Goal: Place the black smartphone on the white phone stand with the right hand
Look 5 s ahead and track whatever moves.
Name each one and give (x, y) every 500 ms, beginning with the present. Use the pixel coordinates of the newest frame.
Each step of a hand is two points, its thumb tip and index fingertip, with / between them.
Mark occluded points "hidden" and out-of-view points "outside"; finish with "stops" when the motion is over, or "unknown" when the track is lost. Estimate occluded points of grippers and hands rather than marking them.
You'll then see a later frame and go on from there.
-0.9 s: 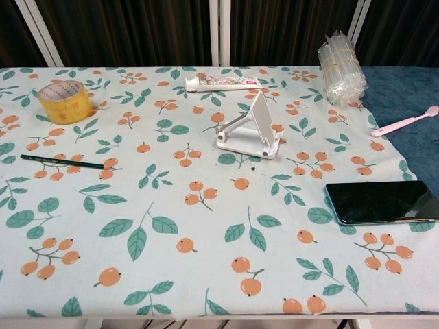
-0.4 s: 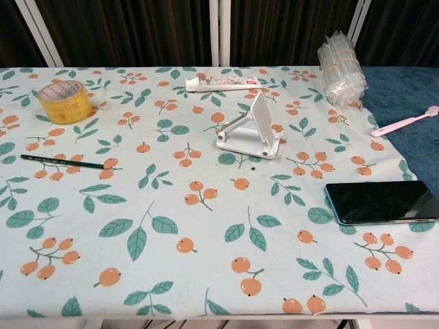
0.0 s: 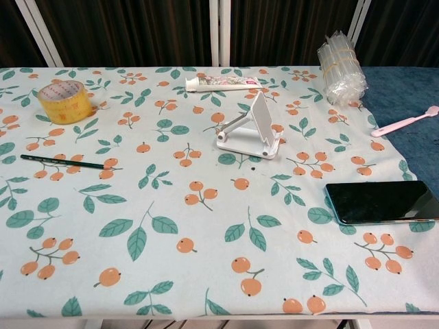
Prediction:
black smartphone: (383, 202) (383, 202) (383, 202) (383, 202) (379, 198) (374, 191) (370, 175) (379, 145) (333, 77) (291, 77) (273, 86)
right robot hand: outside (429, 221)/(386, 147) (403, 224)/(364, 157) (392, 225)/(359, 173) (384, 222)/(355, 176) (378, 216)/(352, 169) (376, 202)/(354, 155) (385, 174)/(367, 122) (333, 100)/(324, 51) (287, 95)/(287, 54) (269, 100)/(269, 63)

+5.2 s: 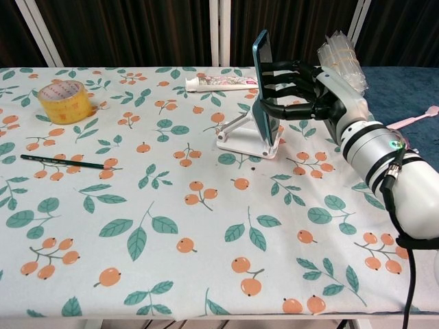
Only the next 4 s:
black smartphone: (266, 89) (263, 96) (261, 99) (261, 99) (262, 101) (258, 101) stops
right robot hand: (261, 103)/(262, 66) (259, 108)/(259, 74) (257, 111)/(256, 77) (257, 111)/(256, 77) (257, 114)/(256, 80) (257, 120)/(257, 82) (269, 118)/(285, 66) (298, 114)/(313, 52) outside

